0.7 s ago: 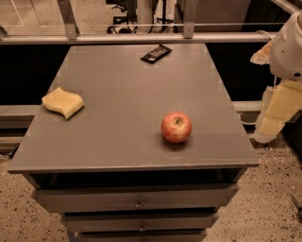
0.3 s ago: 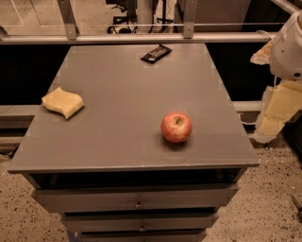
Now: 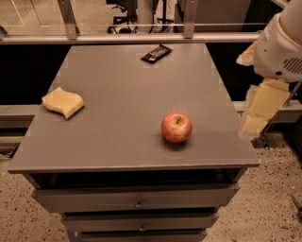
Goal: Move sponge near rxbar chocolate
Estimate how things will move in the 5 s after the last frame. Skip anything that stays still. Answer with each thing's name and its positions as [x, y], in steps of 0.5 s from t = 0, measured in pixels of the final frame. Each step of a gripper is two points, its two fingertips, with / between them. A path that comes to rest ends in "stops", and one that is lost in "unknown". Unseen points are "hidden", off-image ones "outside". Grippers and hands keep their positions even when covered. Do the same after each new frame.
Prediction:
yellow sponge: [63, 103] [63, 103] [63, 103] [63, 103] [63, 103] [63, 103] [63, 103] [63, 103] [63, 103] [63, 102] [72, 94]
robot gripper with yellow fingers: [246, 137]/[238, 61] [190, 133]/[191, 61] [152, 130]/[159, 62] [123, 127]/[134, 63] [95, 124]/[109, 64] [68, 121]/[85, 67] [59, 121]/[76, 73] [57, 122]/[72, 78] [56, 122]/[70, 81] [57, 119]/[68, 86] [69, 108]/[76, 84]

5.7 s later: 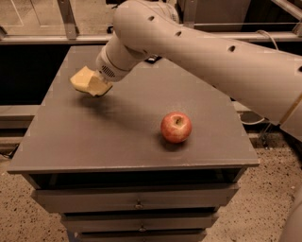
yellow sponge: [91, 82] [107, 69] [124, 56] [149, 43] [168, 38] [172, 44] [175, 50] [177, 52] [177, 57] stops
robot gripper with yellow fingers: [90, 93]/[96, 75] [107, 79]/[112, 62] [124, 66]/[127, 50] [149, 53]/[152, 37] [168, 47]/[170, 32] [172, 52]/[174, 37] [174, 58]/[176, 43] [175, 61]/[179, 46] [170, 66]/[177, 46] [168, 66]/[179, 42] [171, 61]/[184, 36]

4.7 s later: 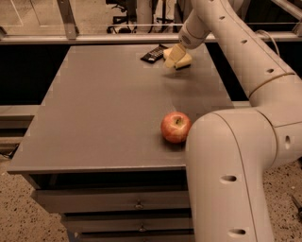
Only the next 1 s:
robot gripper with yellow fingers: [168, 66]/[179, 41] [173, 59]/[186, 34] [178, 51]/[193, 27]

